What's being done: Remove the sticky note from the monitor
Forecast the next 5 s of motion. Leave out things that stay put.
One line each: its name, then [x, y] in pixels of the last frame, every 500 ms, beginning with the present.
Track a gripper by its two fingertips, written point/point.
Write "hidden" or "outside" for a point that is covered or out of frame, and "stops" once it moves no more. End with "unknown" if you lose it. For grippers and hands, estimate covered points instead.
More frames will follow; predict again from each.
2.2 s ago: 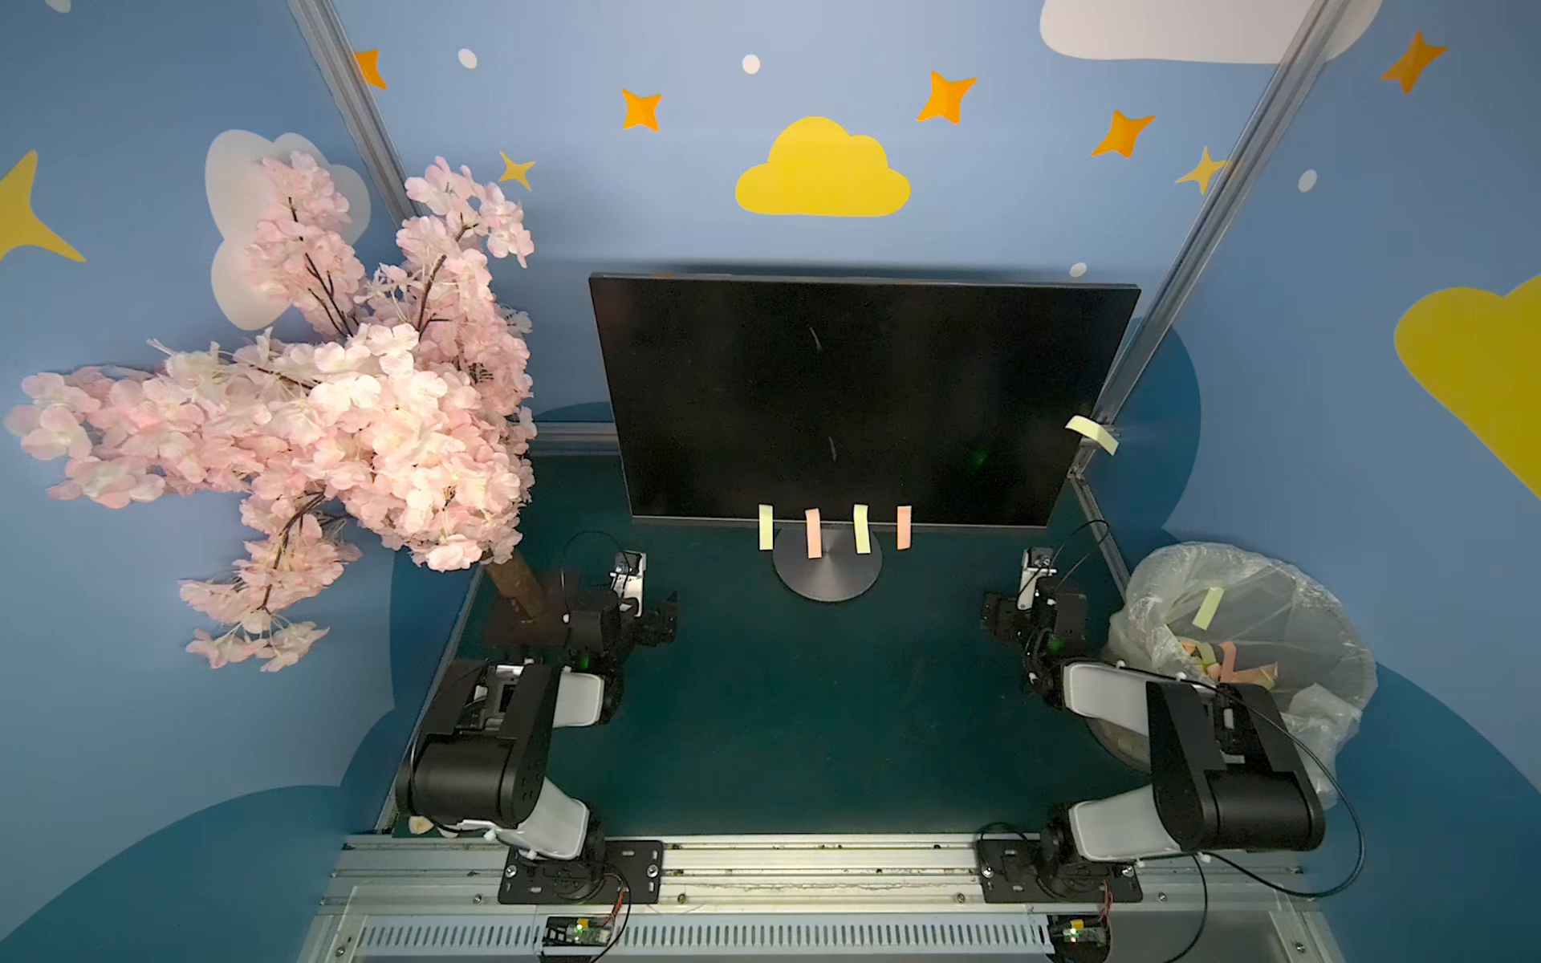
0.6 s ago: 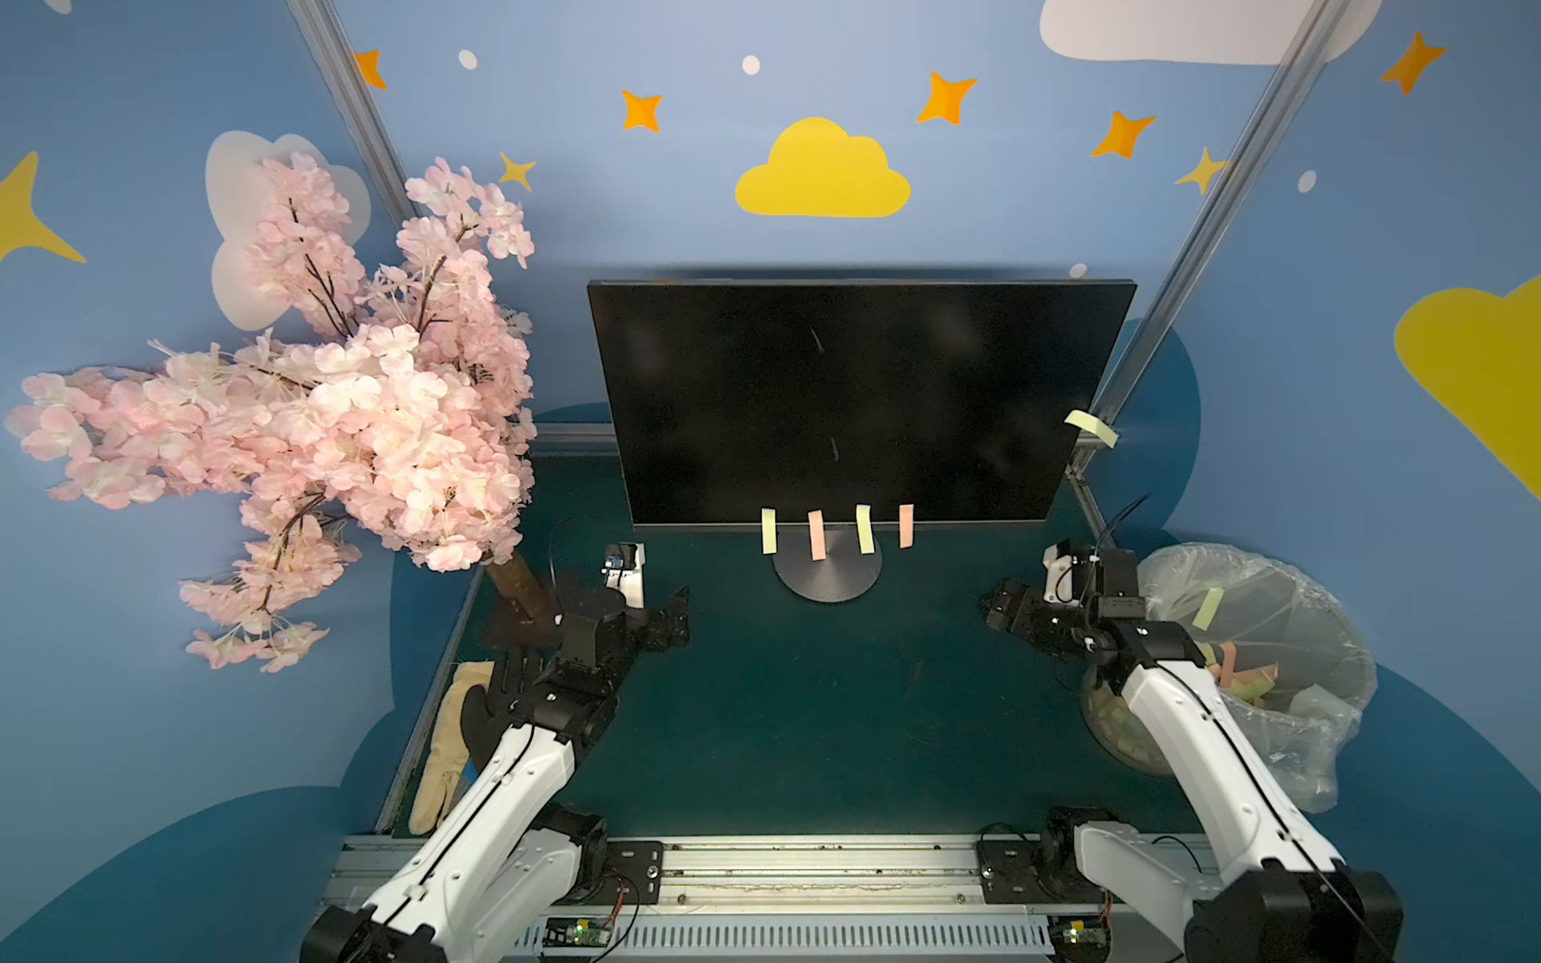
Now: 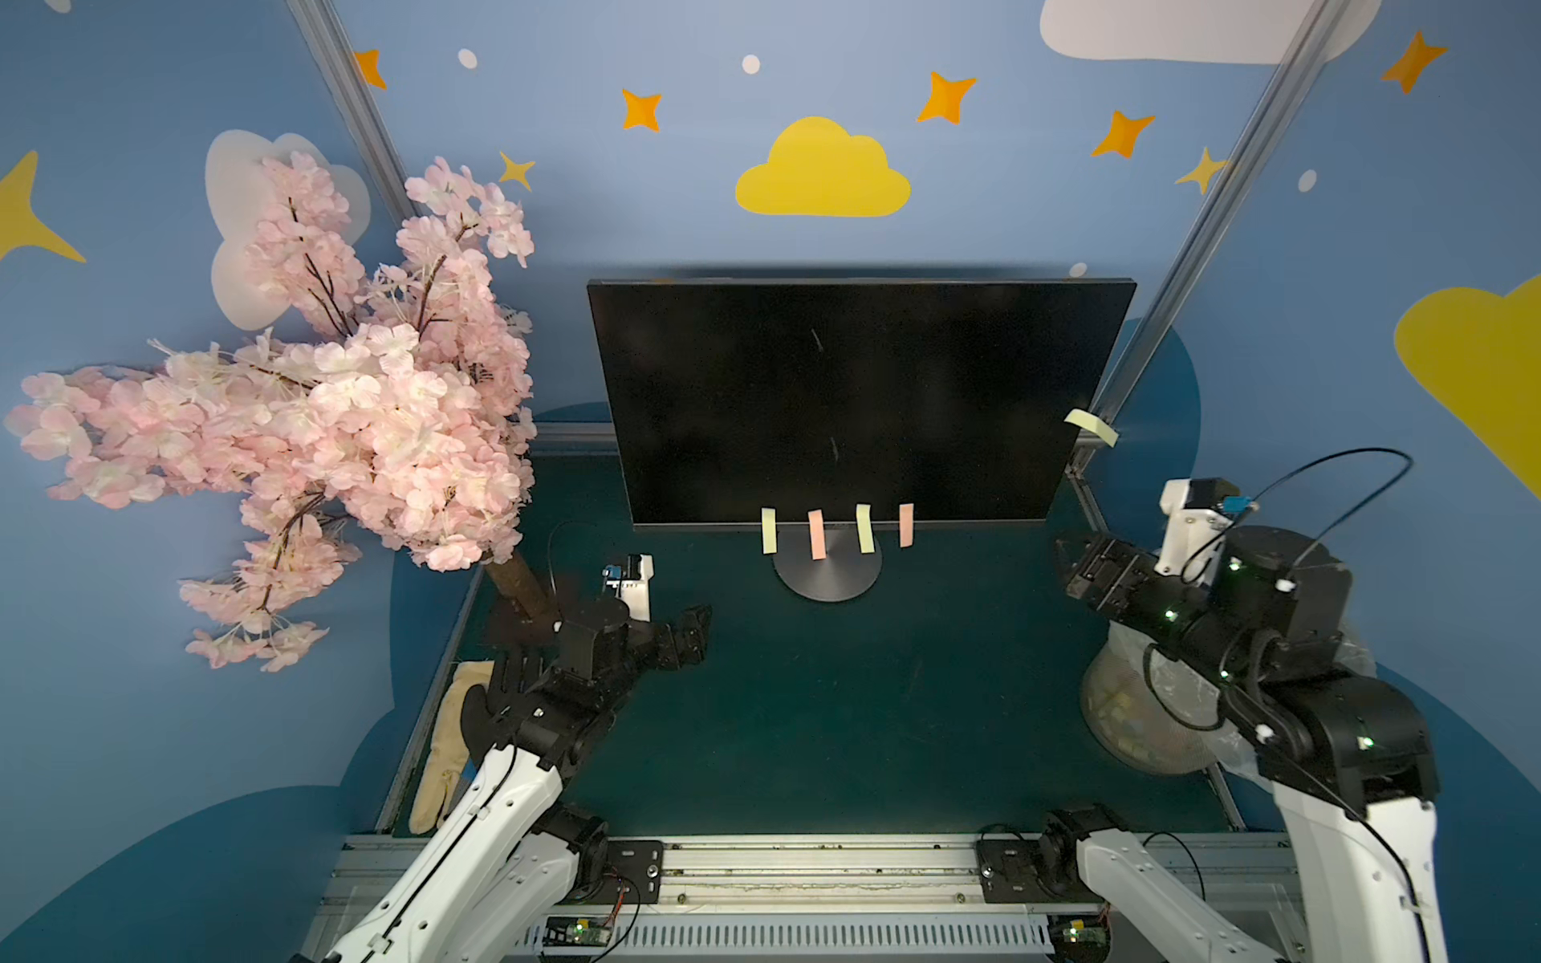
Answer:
bin with plastic liner: [1228, 669] [1228, 669] [1228, 669] [1235, 679] [1139, 660] [1091, 643] [1081, 639] stops
left gripper: [710, 609]/[705, 650] [716, 608]/[711, 649] [720, 604]/[715, 643] [722, 602]/[717, 640] [725, 602]/[720, 640] [730, 602]/[725, 638] [749, 588]/[743, 616] [764, 558]/[759, 581] [779, 544]/[771, 565] [773, 548]/[770, 559] [775, 557]/[775, 562]
right gripper: [1059, 578]/[1059, 539] [1114, 564]/[1124, 533] [1110, 616]/[1122, 585] [1112, 616]/[1120, 597] [1076, 587]/[1083, 573] [1014, 585]/[1021, 571] [984, 568]/[992, 543] [970, 533]/[977, 513] [968, 559]/[966, 534] stops

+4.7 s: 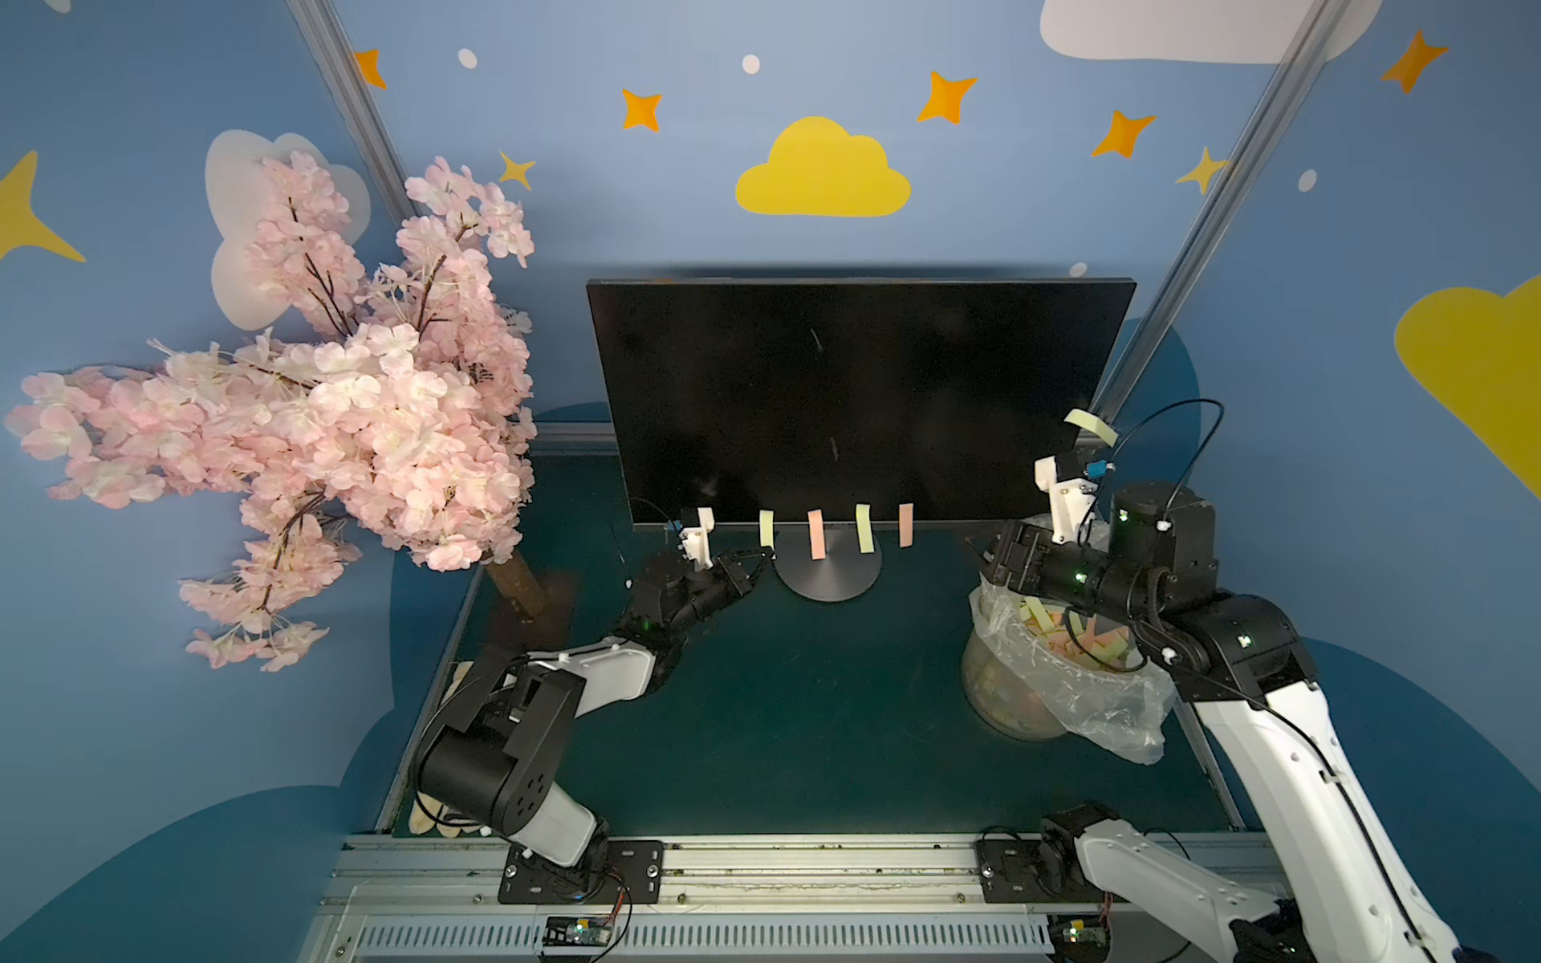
yellow sticky note: [766, 530] [778, 537] [899, 546] [1020, 555] [1100, 599] [1108, 638] [1108, 638] hidden hidden hidden hidden
left gripper: [768, 551]/[768, 556] [780, 561]/[780, 566] [894, 568]/[893, 573] [1008, 576]/[1006, 581] [1091, 587]/[1086, 596] [1088, 570]/[1081, 582] [958, 541]/[952, 563] [855, 538]/[848, 564] [814, 548]/[805, 570] [830, 551]/[818, 568] [833, 549]/[824, 565]
right gripper: [968, 559]/[966, 534] [973, 556]/[970, 532] [1042, 575]/[1047, 545] [1112, 593]/[1124, 558] [1156, 604]/[1173, 565] [1151, 599]/[1165, 560] [1088, 559]/[1092, 527] [980, 544]/[982, 519] [863, 559]/[874, 541] [846, 564]/[858, 547] [852, 568]/[862, 552]

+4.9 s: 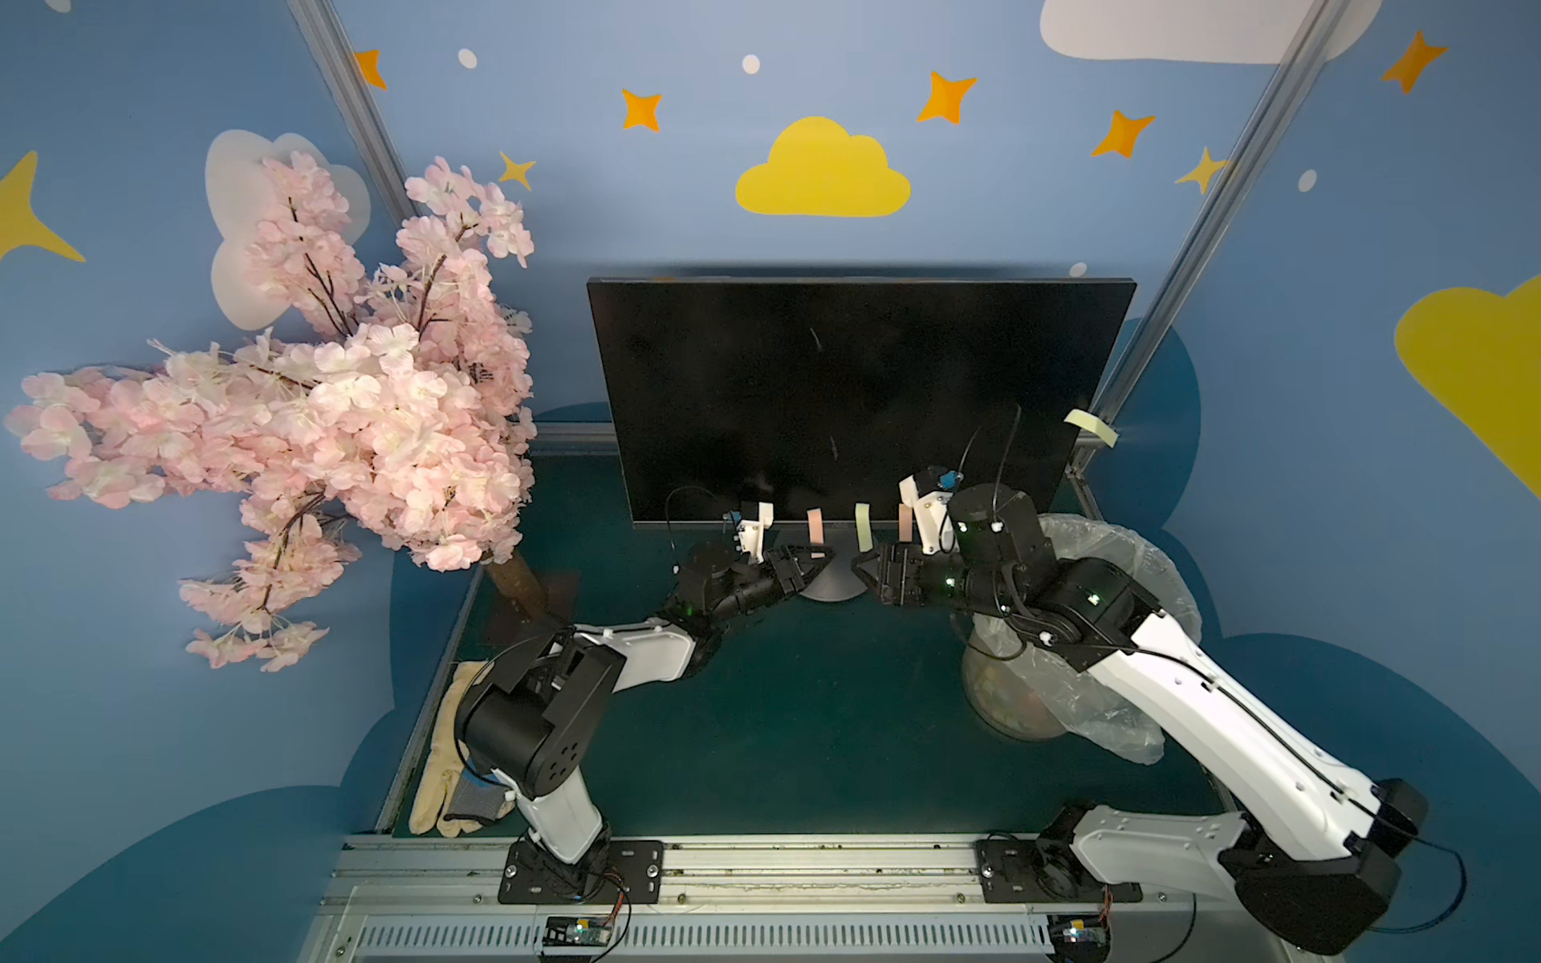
pink sticky note: [816, 534] [813, 533] [818, 534] [849, 512] [945, 497] [1060, 558] [1098, 606] [1090, 622] hidden hidden hidden
left gripper: [836, 549]/[826, 566] [822, 550]/[818, 561] [822, 556]/[822, 563] [854, 536]/[854, 544] [941, 520]/[940, 527] [1053, 566]/[1051, 573] [1089, 579]/[1085, 587] [1079, 548]/[1072, 559] [1012, 528]/[1003, 545] [924, 534]/[914, 555] [875, 540]/[863, 563]
right gripper: [850, 568]/[860, 551] [861, 568]/[870, 553] [881, 566]/[891, 550] [949, 560]/[954, 539] [1043, 586]/[1041, 556] [1106, 622]/[1105, 588] [1120, 632]/[1123, 598] [1118, 629]/[1120, 595] [1069, 607]/[1070, 577] [997, 580]/[994, 557] [931, 563]/[928, 544]

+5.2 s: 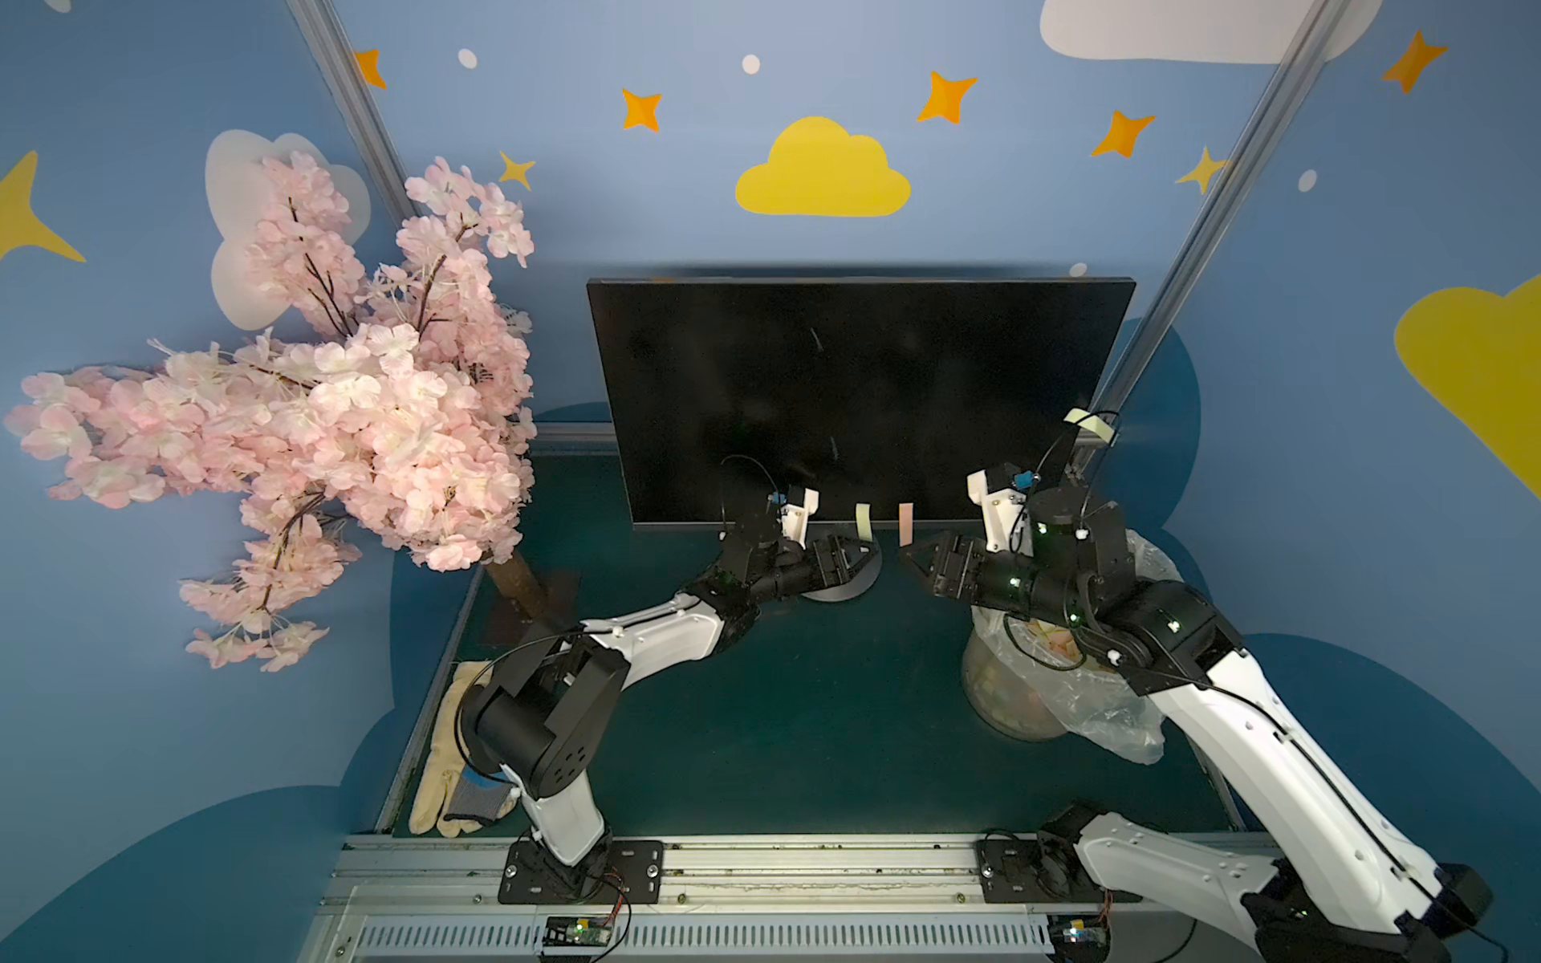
yellow sticky note: [862, 527] [862, 527] [859, 527] [855, 527] [873, 523] [913, 496] [985, 508] [1049, 604] [1074, 643] stops
left gripper: [879, 544]/[867, 566] [883, 546]/[873, 566] [874, 548]/[869, 561] [862, 549]/[862, 556] [881, 547]/[881, 553] [921, 521]/[921, 528] [989, 526]/[988, 531] [1070, 578]/[1065, 587] [1113, 597]/[1104, 608] [1105, 583]/[1096, 595] [1081, 565]/[1074, 577]
right gripper: [908, 563]/[908, 544] [902, 565]/[900, 546] [906, 570]/[907, 551] [913, 575]/[917, 556] [925, 577]/[928, 559] [980, 587]/[975, 562] [1046, 601]/[1043, 570] [1100, 622]/[1105, 589] [1121, 631]/[1126, 597] [1115, 627]/[1119, 592] [1107, 620]/[1110, 584]

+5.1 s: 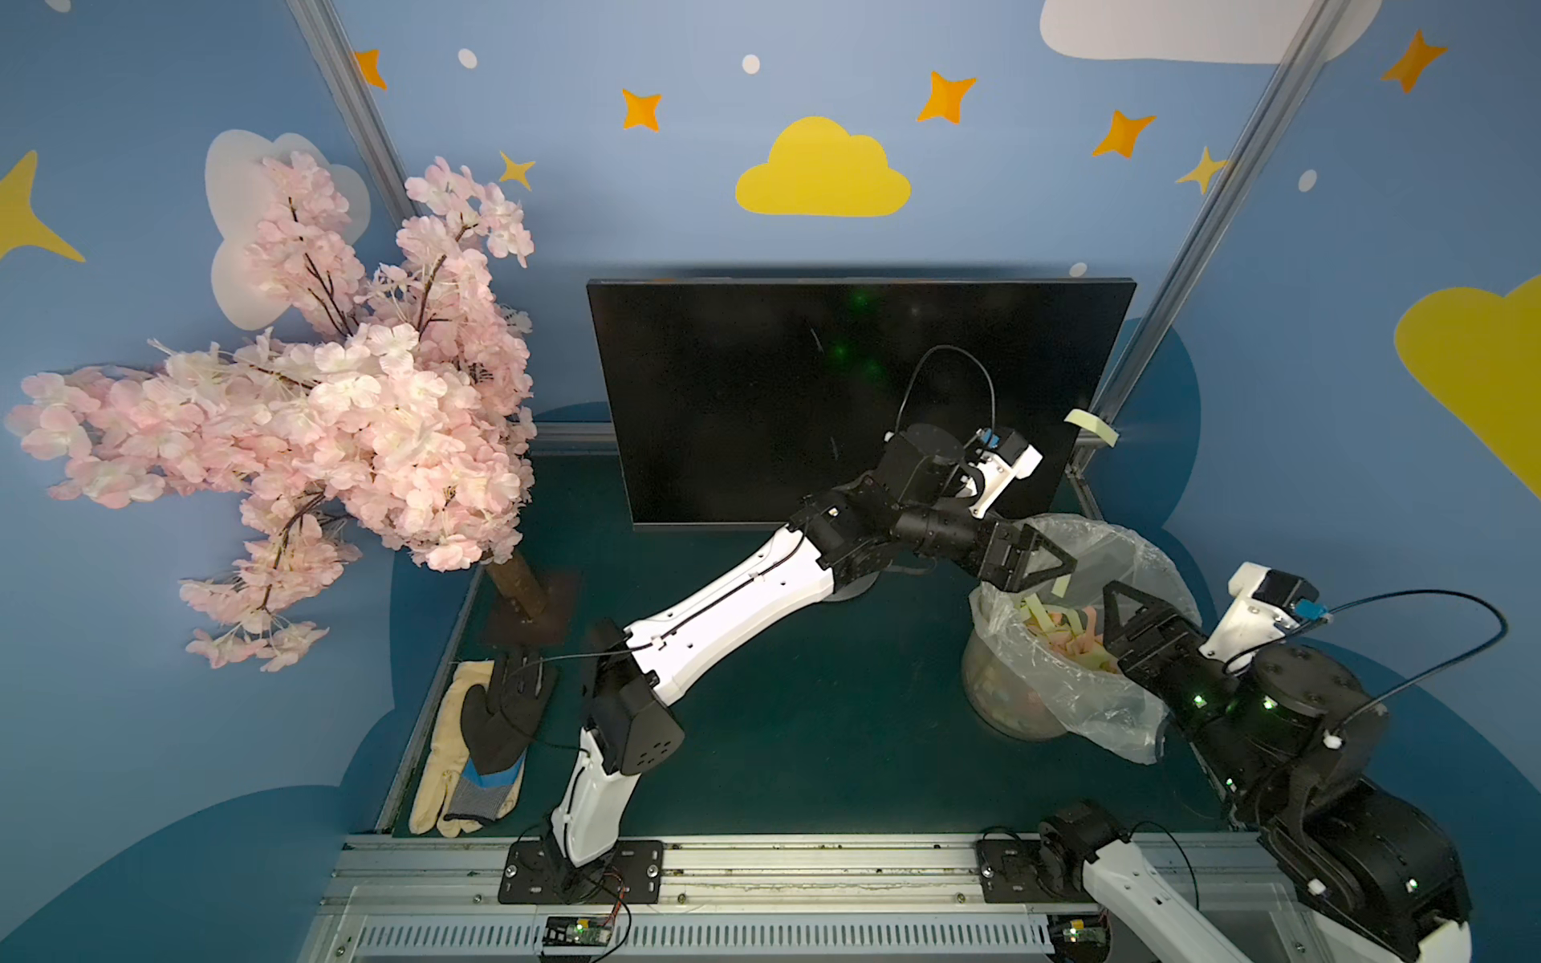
left gripper: [1076, 561]/[1069, 573] [984, 558]/[975, 574] [907, 561]/[897, 581] [897, 582]/[887, 603] [917, 587]/[908, 603] [939, 572]/[933, 584] [961, 557]/[958, 565] stops
right gripper: [1105, 619]/[1108, 583] [1034, 589]/[1033, 560] [975, 565]/[970, 542] [981, 559]/[976, 535] [1048, 532]/[1041, 502] [1074, 486]/[1067, 460] [1100, 440]/[1093, 418] [1107, 436]/[1105, 420] [1106, 438]/[1106, 425] [1095, 431]/[1096, 420] [1088, 435]/[1093, 428]

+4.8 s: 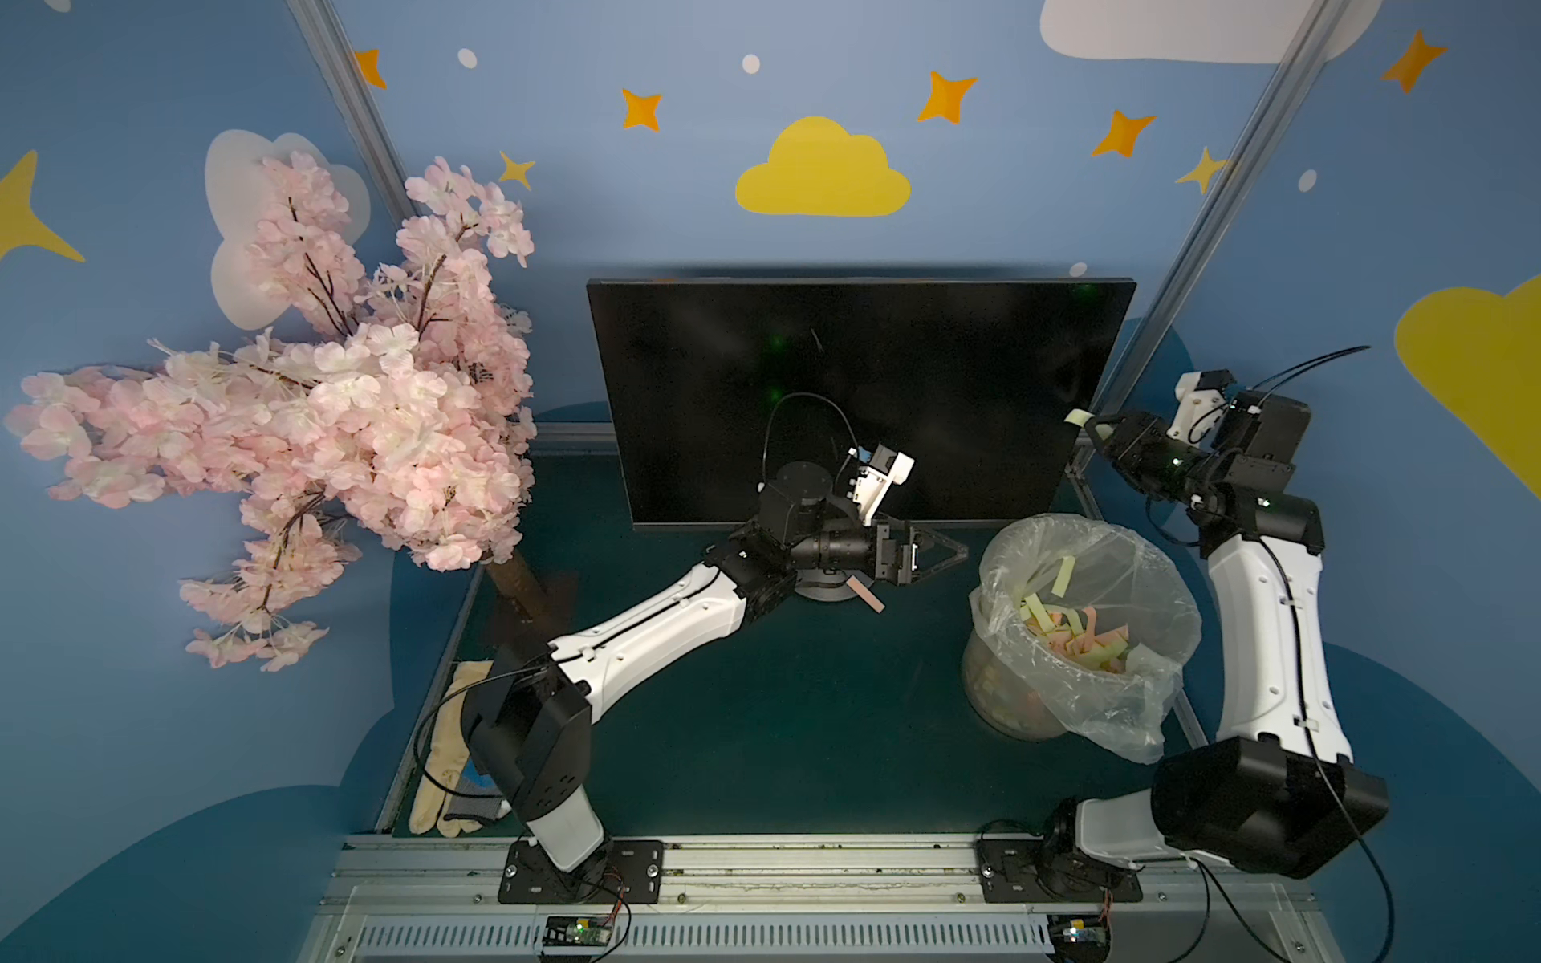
yellow sticky note: [1086, 421] [1091, 433] [1084, 480] [1076, 561] [1059, 619] stops
left gripper: [968, 551]/[966, 559] [968, 551]/[966, 559] [975, 547]/[973, 554] [994, 534]/[992, 544] [1002, 547]/[999, 556] [999, 551]/[997, 561] [975, 550]/[971, 563] [969, 546]/[964, 561] [974, 542]/[969, 558] [979, 538]/[974, 554] [1019, 535]/[1014, 550]
right gripper: [1083, 429]/[1088, 421] [1096, 446]/[1100, 439] [1090, 497]/[1095, 490] [1081, 580]/[1086, 573] [1067, 636]/[1071, 626] [1076, 645]/[1064, 612] [1080, 631]/[1069, 594] [1075, 618]/[1069, 582] [1066, 605]/[1066, 572] [1057, 592]/[1063, 563] [1062, 563]/[1062, 542]

